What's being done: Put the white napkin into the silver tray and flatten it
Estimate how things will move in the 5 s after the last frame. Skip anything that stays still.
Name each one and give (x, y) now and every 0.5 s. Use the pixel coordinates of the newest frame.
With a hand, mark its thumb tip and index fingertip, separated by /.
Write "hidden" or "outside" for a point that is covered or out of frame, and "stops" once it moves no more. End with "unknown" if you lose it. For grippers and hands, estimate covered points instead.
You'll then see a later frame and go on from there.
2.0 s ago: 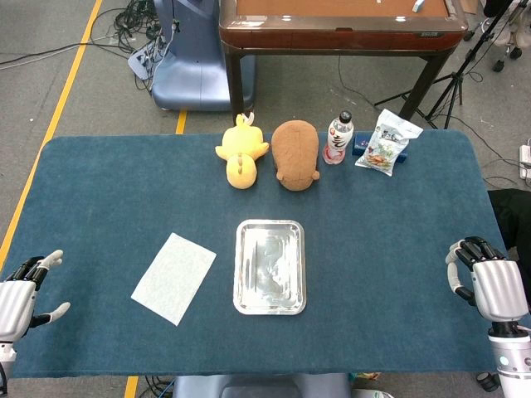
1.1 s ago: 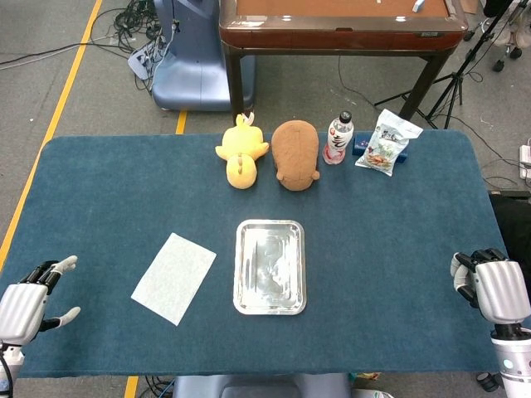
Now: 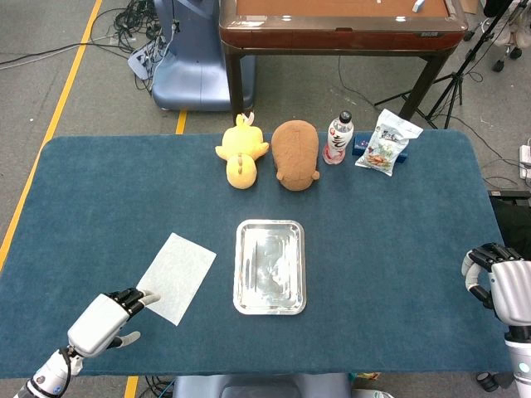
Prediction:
left robot hand: (139, 334)/(158, 297) (148, 331)/(167, 299) (155, 332)/(173, 305) (159, 328)/(174, 303) (161, 323)/(173, 303) (161, 322)/(172, 305) (163, 322)/(173, 305) (163, 322)/(173, 306) (165, 322)/(174, 306) (168, 320)/(174, 308) (170, 316)/(174, 310)

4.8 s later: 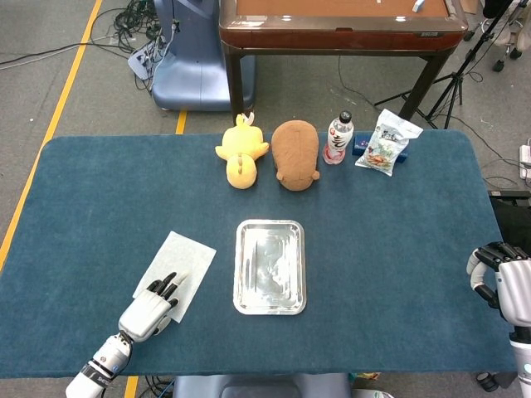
white napkin: (174, 276) (173, 277) (175, 277) (177, 274) (182, 271) (195, 279) (202, 288) (209, 294) (214, 294) (218, 290) (222, 289)
left robot hand: (169, 318)/(174, 309) (171, 314)/(173, 311) (173, 312)/(175, 308) (175, 305)/(177, 302) (183, 298)/(185, 294) (198, 303)/(200, 300) (209, 314)/(212, 310) (220, 321)/(223, 317) (225, 314)/(228, 311) (230, 307)/(233, 304) (230, 309)/(232, 305)
right robot hand: (477, 268)/(469, 270) (478, 268)/(470, 270) (480, 268)/(471, 270) (480, 269)/(471, 272) (483, 272)/(474, 274) (484, 278)/(475, 281) (484, 279)/(475, 281) (488, 279)/(479, 281) (492, 281)/(483, 282) stops

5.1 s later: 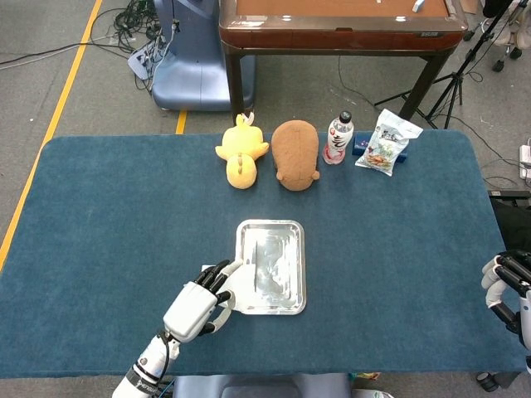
white napkin: (222, 289) (236, 294) (240, 288) (244, 289) (246, 285) (245, 280) (242, 272) (239, 266) (228, 260) (237, 273) (243, 280)
left robot hand: (229, 309)/(231, 306) (234, 316)/(236, 313) (238, 310)/(241, 307) (246, 313)/(248, 309) (247, 306)/(250, 302) (247, 298)/(250, 294) (243, 284)/(245, 279) (237, 278)/(238, 273) (224, 274)/(226, 269) (236, 289)/(238, 284) (245, 299)/(246, 294)
right robot hand: (495, 285)/(485, 285) (497, 286)/(487, 285) (497, 286)/(487, 285) (501, 290)/(491, 288) (502, 290)/(492, 289) (505, 292)/(495, 290) stops

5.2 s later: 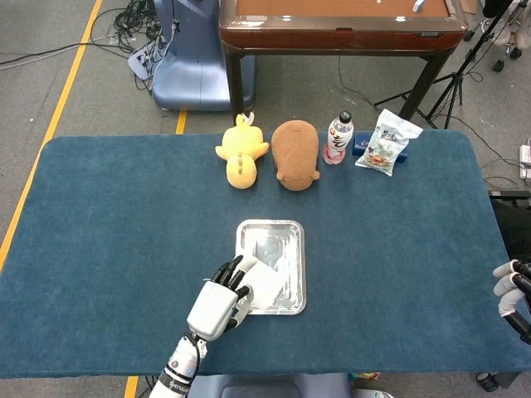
white napkin: (246, 284) (256, 279) (256, 279) (256, 279) (256, 279) (256, 279) (256, 279) (256, 279) (257, 278) (258, 276) (260, 274)
left robot hand: (248, 303)/(250, 298) (242, 298)/(257, 273) (232, 291)/(249, 264) (223, 285)/(250, 259) (229, 284)/(260, 267) (239, 292)/(264, 281) (244, 295)/(263, 288) (248, 298)/(263, 290) (250, 298)/(264, 291) (253, 298)/(267, 291) (257, 297)/(271, 289)
right robot hand: (508, 294)/(497, 292) (508, 294)/(497, 292) (507, 294)/(497, 292) (506, 292)/(495, 290) (506, 293)/(495, 290) (509, 294)/(498, 291) (512, 295)/(501, 292) (514, 295)/(503, 292) (516, 295)/(505, 292) (518, 296)/(507, 292) (521, 298)/(510, 293)

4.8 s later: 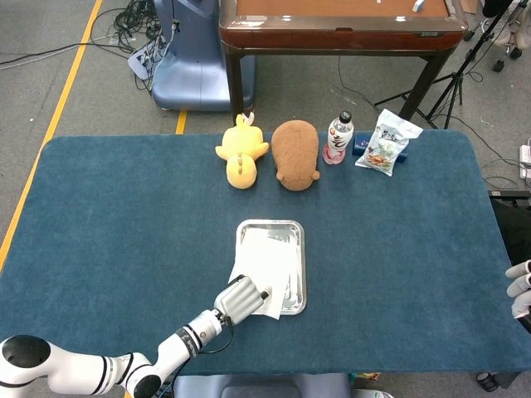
white napkin: (260, 274) (261, 274) (264, 270) (265, 269) (265, 269) (265, 269) (265, 269) (265, 269) (265, 269) stops
left robot hand: (256, 298)/(270, 290) (258, 296)/(272, 288) (261, 293)/(275, 285) (263, 291)/(277, 284) (263, 284)/(276, 274) (260, 279)/(272, 268) (255, 287)/(267, 276) (249, 299)/(262, 287) (243, 300)/(257, 288) (246, 303)/(259, 294) (249, 302)/(263, 293)
right robot hand: (520, 298)/(509, 293) (522, 298)/(511, 294) (526, 300)/(516, 294) (529, 304)/(522, 296) stops

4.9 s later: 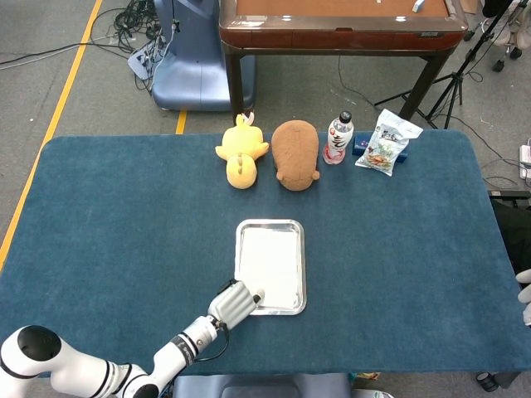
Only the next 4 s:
left robot hand: (249, 303)/(262, 294) (251, 300)/(265, 290) (251, 301)/(265, 291) (246, 296)/(261, 283) (221, 281)/(242, 258) (174, 271)/(197, 235) (132, 260)/(148, 229) (87, 268)/(98, 248) (53, 282)/(64, 265)
right robot hand: (529, 307)/(520, 298) (529, 308)/(521, 299) (529, 308)/(522, 300) (529, 309)/(523, 300) (524, 303)/(513, 297) (507, 296)/(496, 293) (497, 289)/(487, 288) (490, 282)/(481, 283) (488, 277)/(481, 279)

